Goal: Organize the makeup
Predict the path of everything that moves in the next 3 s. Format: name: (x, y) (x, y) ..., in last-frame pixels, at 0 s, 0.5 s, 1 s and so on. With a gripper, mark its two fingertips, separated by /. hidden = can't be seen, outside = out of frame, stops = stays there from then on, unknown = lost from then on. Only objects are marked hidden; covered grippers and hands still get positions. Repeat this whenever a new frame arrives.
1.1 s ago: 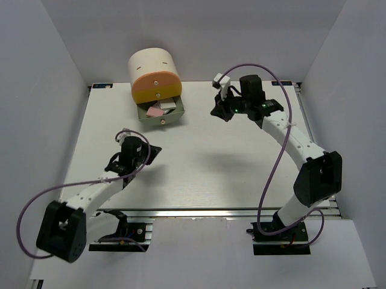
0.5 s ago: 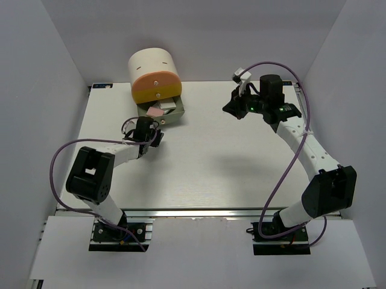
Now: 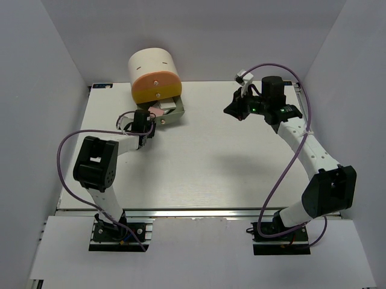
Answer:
gray-green organizer drawer: (160, 111) (160, 106) (159, 103) (158, 100) stops
robot's left gripper: (154, 125)/(154, 124) (158, 122)/(160, 113) (161, 118)/(162, 108) (159, 112)/(160, 102) (160, 112)/(161, 101) (159, 113)/(162, 100) (152, 114)/(163, 107)
robot's right gripper: (224, 110)/(224, 110) (225, 113)/(225, 113) (225, 113)/(225, 113) (227, 112)/(227, 112) (228, 112)/(228, 112) (224, 124)/(234, 114) (234, 126)/(248, 117)

